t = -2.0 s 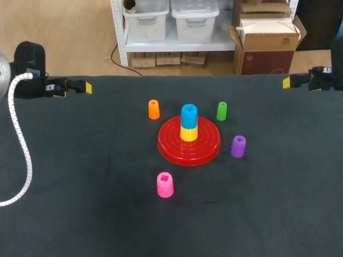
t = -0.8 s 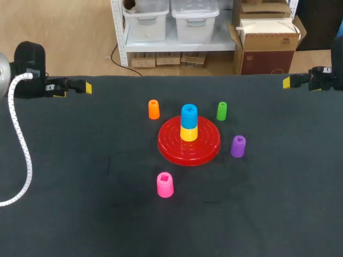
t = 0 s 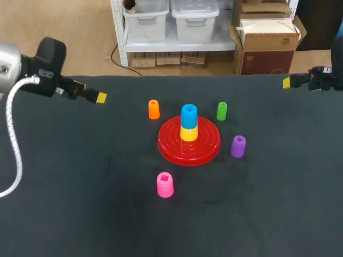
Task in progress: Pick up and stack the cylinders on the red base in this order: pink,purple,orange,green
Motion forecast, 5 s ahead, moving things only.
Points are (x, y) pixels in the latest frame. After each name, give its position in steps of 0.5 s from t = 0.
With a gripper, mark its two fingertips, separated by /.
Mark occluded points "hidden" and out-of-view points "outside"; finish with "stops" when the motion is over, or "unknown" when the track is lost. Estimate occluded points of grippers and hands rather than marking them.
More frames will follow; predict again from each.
robot's left gripper: (84, 91)/(103, 100) (95, 100)/(101, 121) (101, 97)/(100, 121) stops
robot's right gripper: (286, 85)/(310, 87) (286, 85)/(310, 87) (286, 85)/(310, 87) (286, 85)/(310, 87) (278, 87)/(302, 86) (199, 107)/(221, 93) (184, 140)/(200, 116) (184, 138)/(199, 115) (180, 153)/(194, 130) (157, 171)/(173, 144) (154, 189)/(173, 162)

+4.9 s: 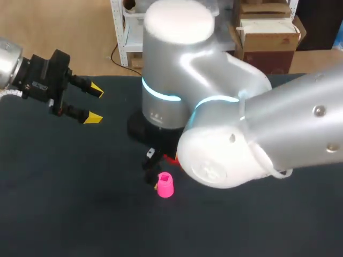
pink cylinder: (165, 185) (165, 185) (165, 185) (171, 166) (185, 121) (192, 102) (189, 101) stops
robot's right gripper: (154, 185)/(172, 158) (151, 191)/(171, 166) (155, 191)/(174, 169) (162, 168)/(170, 159) (185, 108)/(193, 99) (189, 98)/(196, 90) (186, 98)/(192, 90) (188, 105)/(194, 97) (186, 103)/(192, 96) (179, 109)/(191, 98) (188, 108)/(216, 92)

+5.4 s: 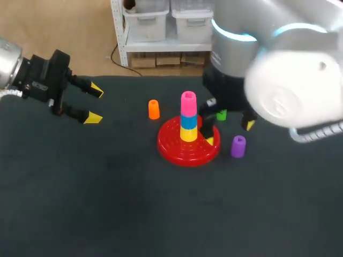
purple cylinder: (238, 146) (238, 146) (238, 146) (238, 146) (238, 146) (238, 146) (238, 139) (224, 107) (203, 85) (191, 85) (189, 89)
robot's right gripper: (212, 142)/(244, 128) (230, 144)/(259, 132) (230, 145)/(252, 133) (229, 148)/(250, 133) (231, 147)/(249, 134) (232, 148)/(248, 137) (237, 144)/(244, 139) (223, 99)/(229, 91) (201, 80)/(203, 71) (191, 81)/(192, 74) (189, 85)/(191, 78)

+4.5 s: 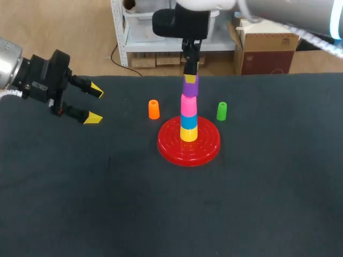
orange cylinder: (154, 109) (154, 109) (154, 109) (154, 109) (154, 109) (154, 109) (154, 109) (154, 109) (153, 108) (161, 86) (170, 58)
robot's right gripper: (191, 81)/(192, 74) (189, 85)/(191, 78) (187, 88)/(189, 81) (166, 80)/(170, 61) (146, 106)/(154, 88) (150, 114)/(160, 96) (150, 112)/(160, 93) (150, 111)/(156, 97) (153, 107)/(155, 102) (154, 79)/(156, 72) (168, 45)/(171, 39)

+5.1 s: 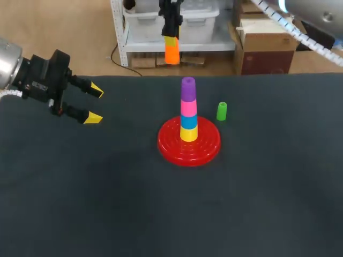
orange cylinder: (172, 52) (183, 64) (187, 71) (191, 71) (188, 74) stops
robot's right gripper: (171, 45)/(174, 39) (186, 59)/(190, 53) (187, 66)/(191, 60) (192, 65)/(195, 59) (187, 68)/(189, 62) (185, 73)/(189, 67) (179, 67)/(186, 56) (204, 70)/(225, 52) (211, 101)/(234, 88) (214, 106)/(234, 94) (214, 110)/(233, 97)

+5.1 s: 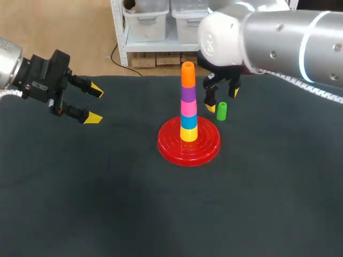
green cylinder: (222, 111) (222, 111) (222, 111) (222, 111) (212, 80) (200, 50) (197, 50) (187, 58) (188, 58) stops
robot's right gripper: (213, 110)/(232, 97) (216, 114)/(231, 103) (219, 111)/(232, 102) (220, 111)/(229, 104) (212, 78)/(216, 73) (197, 43)/(199, 35) (197, 43)/(198, 36) (185, 54)/(186, 48) (187, 53)/(188, 47) (190, 52)/(191, 46) (191, 55)/(192, 49)

